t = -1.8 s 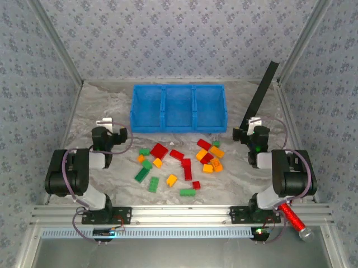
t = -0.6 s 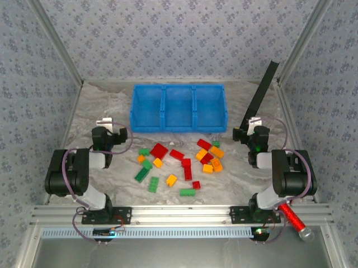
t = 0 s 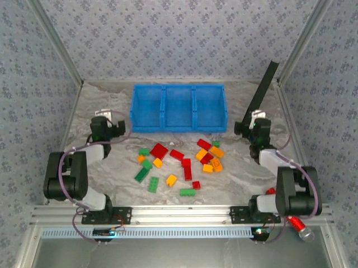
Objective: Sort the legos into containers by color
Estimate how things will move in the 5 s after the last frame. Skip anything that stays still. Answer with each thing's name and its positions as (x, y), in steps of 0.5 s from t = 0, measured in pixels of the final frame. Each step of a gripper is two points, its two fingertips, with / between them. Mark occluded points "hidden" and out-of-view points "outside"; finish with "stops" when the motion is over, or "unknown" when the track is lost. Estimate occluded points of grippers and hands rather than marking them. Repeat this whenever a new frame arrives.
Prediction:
orange studded brick: (216, 164) (216, 164) (216, 164) hidden hidden hidden hidden hidden hidden (204, 109) hidden
robot's left gripper: (101, 124)/(120, 122) (114, 106)/(135, 105) (127, 112)/(147, 112) (125, 113)/(145, 113) (125, 115)/(145, 115) (124, 115)/(144, 115) (122, 115)/(142, 115) (126, 132)/(146, 131) (137, 148)/(157, 150) (139, 149)/(157, 151) (135, 150)/(150, 151)
robot's right gripper: (240, 123)/(260, 124) (219, 136)/(236, 139) (214, 158)/(230, 160) (212, 161)/(227, 163) (214, 162)/(224, 163) (215, 151)/(225, 153) (205, 111)/(215, 112) (202, 114)/(210, 114) (200, 114)/(209, 114) (196, 104)/(208, 104) (198, 107)/(210, 107)

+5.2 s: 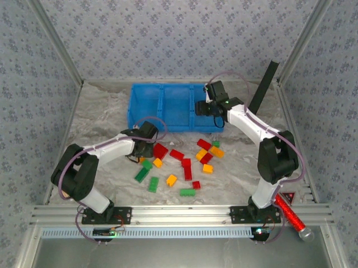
robot's left gripper: (133, 152)/(147, 152) (134, 154)/(146, 153) (136, 152)/(145, 151) (136, 140)/(145, 139) (138, 113)/(148, 113) (141, 116)/(150, 115) (142, 120)/(152, 119) (139, 114)/(153, 114) (128, 112)/(144, 111) (127, 151)/(144, 152) (129, 176)/(146, 176)
robot's right gripper: (199, 109)/(210, 108) (198, 110)/(209, 109) (192, 132)/(203, 130) (184, 154)/(196, 151) (180, 157)/(191, 154) (179, 161)/(192, 157) (181, 164)/(192, 160) (182, 161)/(189, 158) (175, 124)/(182, 121) (173, 113)/(180, 111) (171, 118)/(179, 116)

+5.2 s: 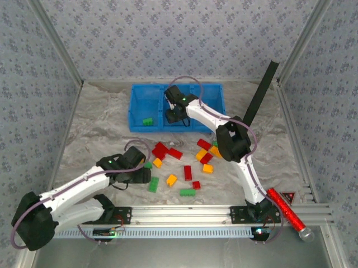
short green brick: (148, 122) (148, 122) (148, 122) (148, 122) hidden hidden hidden (152, 116) stops
long red brick: (188, 173) (188, 173) (188, 173) (188, 173) (188, 173) (188, 173) (188, 173) (188, 173) (186, 168) hidden (178, 107)
robot's left gripper: (130, 177)/(147, 176) (133, 176)/(148, 176) (138, 176)/(146, 177) (142, 163)/(148, 164) (142, 118)/(148, 118) (141, 118)/(146, 118) (140, 115)/(151, 114) (136, 107)/(149, 106) (121, 114)/(137, 112) (121, 154)/(136, 152) (130, 163)/(145, 162)
robot's right gripper: (171, 118)/(180, 115) (169, 117)/(179, 113) (174, 117)/(185, 111) (199, 150)/(212, 147) (197, 169)/(211, 169) (190, 171)/(204, 170) (183, 170)/(197, 168) (182, 172)/(193, 170) (183, 167)/(188, 166) (175, 109)/(180, 107) (173, 107)/(177, 105)

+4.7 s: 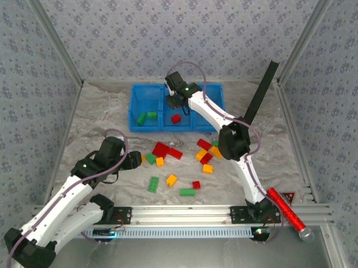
long green studded brick: (153, 184) (153, 184) (153, 184) (153, 184) (152, 184) (149, 168) (144, 125) hidden hidden hidden (148, 104)
robot's left gripper: (124, 159)/(138, 157) (135, 164)/(149, 163) (143, 171)/(158, 172) (146, 177)/(161, 178) (148, 182)/(158, 182) (149, 173)/(155, 173) (139, 120)/(145, 119) (140, 106)/(146, 105) (141, 106)/(149, 105) (137, 102)/(149, 101) (128, 117)/(142, 117)
robot's right gripper: (172, 102)/(177, 100) (174, 106)/(178, 104) (174, 106)/(181, 103) (174, 107)/(181, 104) (172, 107)/(181, 103) (184, 147)/(194, 139) (195, 175)/(207, 171) (194, 183)/(209, 182) (192, 186)/(206, 185) (198, 186)/(205, 185) (191, 160)/(197, 159)

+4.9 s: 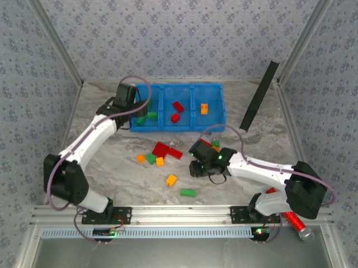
small orange brick: (141, 159) (141, 159) hidden hidden hidden hidden hidden hidden hidden (142, 149) (142, 149)
robot's left gripper: (129, 108)/(143, 107) (126, 145)/(141, 143) (129, 164)/(142, 158) (133, 165)/(145, 158) (137, 165)/(149, 157) (141, 163)/(153, 156) (143, 163)/(154, 156) (145, 164)/(152, 160) (141, 158)/(146, 156) (138, 119)/(144, 116) (144, 111)/(149, 109)
robot's right gripper: (193, 171)/(199, 170) (181, 122)/(187, 120) (173, 104)/(178, 102) (170, 107)/(177, 105) (171, 109)/(179, 107) (174, 100)/(183, 97) (180, 107)/(188, 105) (183, 106)/(190, 104) (195, 121)/(207, 118) (203, 154)/(219, 154) (201, 161)/(216, 163)

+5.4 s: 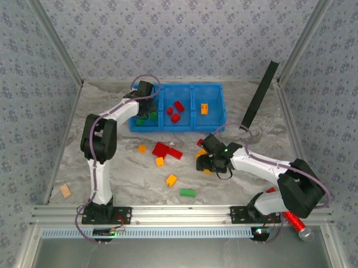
square orange brick: (208, 169) (209, 169) hidden hidden hidden (202, 120) stops
robot's left gripper: (144, 111)/(151, 108) (138, 104)/(150, 99) (138, 116)/(152, 113) (141, 150)/(156, 147) (144, 153)/(161, 154) (151, 148)/(167, 155) (153, 149)/(169, 157) (157, 152)/(168, 157) (153, 144)/(164, 148) (141, 117)/(153, 118) (139, 104)/(151, 104)
robot's right gripper: (201, 166)/(215, 168) (205, 168)/(212, 168) (210, 127)/(217, 127) (205, 107)/(212, 107) (203, 108)/(210, 108) (200, 108)/(211, 108) (201, 105)/(212, 105) (215, 116)/(229, 117) (220, 143)/(234, 145) (217, 148)/(232, 152) (212, 149)/(227, 151)

